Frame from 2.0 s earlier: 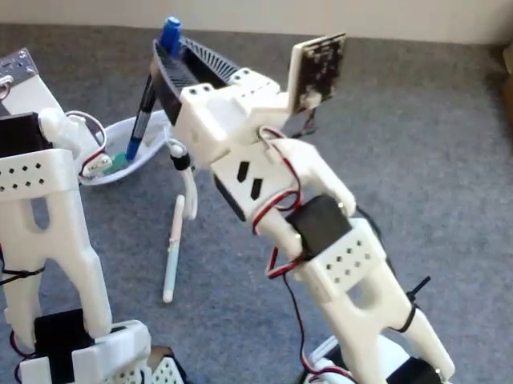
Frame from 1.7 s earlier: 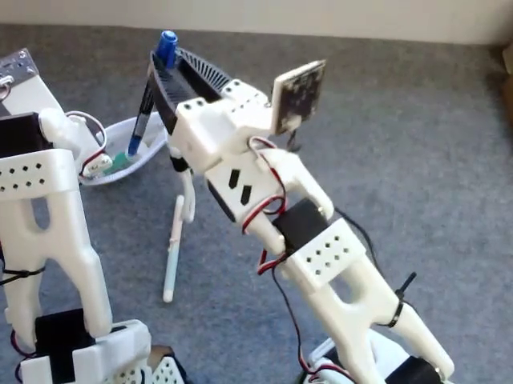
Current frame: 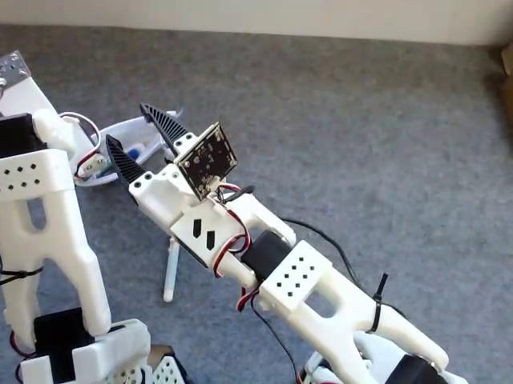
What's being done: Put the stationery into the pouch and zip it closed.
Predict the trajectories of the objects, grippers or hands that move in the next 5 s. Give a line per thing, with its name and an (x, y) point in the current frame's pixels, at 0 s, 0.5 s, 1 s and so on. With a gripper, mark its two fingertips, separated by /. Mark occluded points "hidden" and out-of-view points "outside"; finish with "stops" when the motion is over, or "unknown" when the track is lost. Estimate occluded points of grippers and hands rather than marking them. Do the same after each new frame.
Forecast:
translucent zipper pouch: (119, 151) (106, 154) (38, 164) stops
blue and black pen: (117, 163) (99, 169) (48, 173) stops
pastel pink and blue pen: (174, 249) (174, 249) (174, 249) (174, 249) (174, 249) (174, 249) (174, 249) (173, 251) (172, 253) (164, 231) (165, 199)
left gripper: (67, 163)/(74, 162) (54, 166)/(60, 164) (0, 186)/(5, 182) outside outside outside outside outside outside outside (0, 190)/(4, 186)
right gripper: (108, 136)/(142, 104) (108, 136)/(143, 104) (112, 145)/(145, 112) (132, 168)/(168, 140) (152, 192)/(190, 169) (163, 202)/(200, 192) (167, 208)/(201, 199) (167, 211)/(193, 206) (167, 214)/(184, 212) (161, 189)/(174, 189) (160, 155)/(174, 155)

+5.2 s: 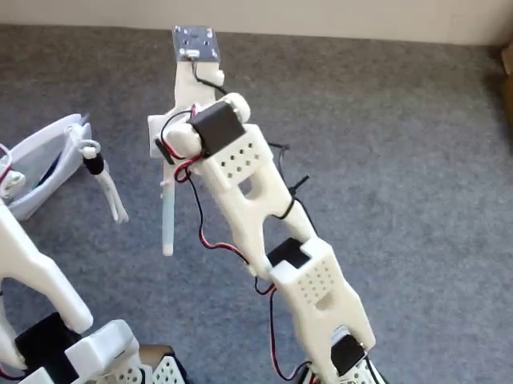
translucent zipper pouch: (38, 166) (49, 162) (68, 156) (113, 152) (139, 154) (161, 155) (165, 155) (169, 154) stops
blue and black pen: (46, 174) (57, 168) (75, 162) (118, 158) (142, 158) (163, 158) (169, 158) (176, 158) (180, 158) stops
pastel pink and blue pen: (169, 191) (168, 166) (169, 143) (179, 133) (172, 140) (168, 142) (177, 126) (185, 109) (191, 92) (188, 89) (181, 106)
left gripper: (0, 190)/(4, 186) (11, 184)/(16, 181) (27, 176)/(32, 173) (62, 163)/(68, 161) (90, 160)/(96, 159) (113, 158)/(119, 157) (115, 157)/(122, 156) (118, 157)/(124, 156) stops
right gripper: (163, 146)/(176, 146) (154, 119)/(168, 116) (149, 94)/(165, 88) (157, 78)/(176, 71) (151, 82)/(173, 74) (148, 81)/(173, 74) (161, 64)/(186, 57) (174, 46)/(198, 41) (185, 28)/(209, 25) (180, 25)/(203, 23) (165, 45)/(187, 39)

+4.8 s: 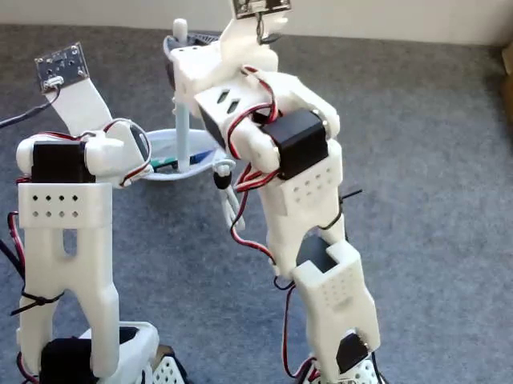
pastel pink and blue pen: (182, 103) (179, 111) (177, 119) (174, 126) (172, 148) (169, 158) (169, 160) stops
right gripper: (167, 39)/(188, 34) (162, 54)/(184, 47) (158, 69)/(180, 60) (153, 83)/(176, 74) (163, 130)/(185, 119) (163, 144)/(192, 124) (163, 144)/(204, 118) (177, 139)/(221, 113) (214, 188)/(257, 161) (212, 205)/(250, 179) (201, 205)/(233, 182)

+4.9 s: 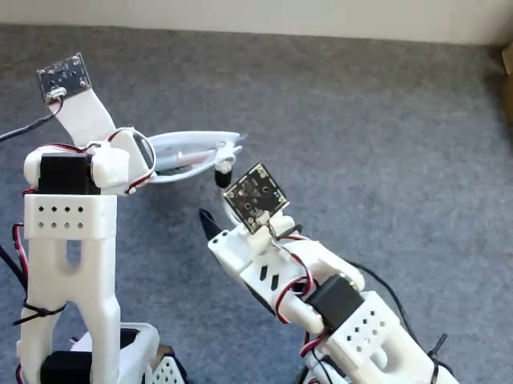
translucent zipper pouch: (177, 158) (177, 158) (177, 157) (178, 158) (178, 158) (177, 157) (176, 158) (181, 166) (188, 170) (208, 164) (227, 159)
left gripper: (124, 162)/(131, 162) (124, 162)/(131, 162) (124, 162)/(131, 162) (125, 163)/(131, 162) (125, 163)/(131, 162) (125, 163)/(131, 162) (123, 163)/(130, 162) (127, 163)/(133, 162) (137, 159)/(144, 159) (167, 150)/(174, 151) (197, 140)/(203, 142)
right gripper: (201, 210)/(235, 185) (201, 189)/(228, 169) (203, 181)/(224, 166) (206, 179)/(229, 165) (208, 176)/(231, 163) (205, 170)/(227, 157) (207, 169)/(228, 160) (212, 190)/(234, 179) (223, 211)/(243, 199) (233, 220)/(252, 208) (243, 228)/(261, 216)

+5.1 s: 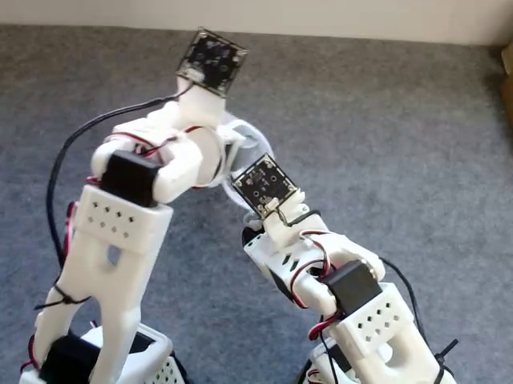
translucent zipper pouch: (231, 158) (252, 150) (280, 158) (314, 173) (312, 174) (310, 175) (306, 173) (302, 170) (297, 167) stops
left gripper: (203, 138)/(209, 141) (228, 128)/(240, 134) (240, 130)/(284, 138) (249, 141)/(322, 150) (240, 148)/(301, 167) (230, 155)/(281, 184) (232, 161)/(275, 195) (242, 165)/(280, 202) (251, 170)/(285, 210) (259, 176)/(290, 217) (263, 178)/(292, 218)
right gripper: (245, 230)/(263, 218) (248, 228)/(265, 216) (256, 219)/(275, 208) (267, 209)/(289, 200) (276, 204)/(299, 196) (286, 199)/(309, 193) (291, 197)/(314, 191) (293, 197)/(316, 190) (296, 197)/(319, 189) stops

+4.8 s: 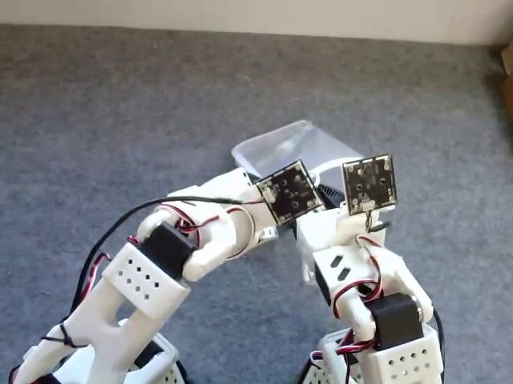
translucent zipper pouch: (297, 166) (298, 165) (300, 162) (302, 157) (300, 154) (297, 154) (297, 156) (297, 159) (298, 161) (302, 162) (306, 162)
left gripper: (263, 179)/(293, 222) (262, 175)/(292, 212) (267, 175)/(287, 197) (277, 178)/(282, 184) (274, 178)/(279, 183) (271, 179)/(276, 184) (272, 180)/(277, 185) (274, 180)/(279, 186) (277, 180)/(282, 186) stops
right gripper: (296, 194)/(318, 186) (296, 194)/(318, 186) (296, 193)/(318, 185) (301, 186)/(323, 181) (312, 174)/(333, 172) (324, 165)/(345, 164) (345, 157)/(367, 159) (377, 155)/(399, 160) (392, 152)/(413, 158) (401, 152)/(422, 159) (408, 154)/(428, 161)

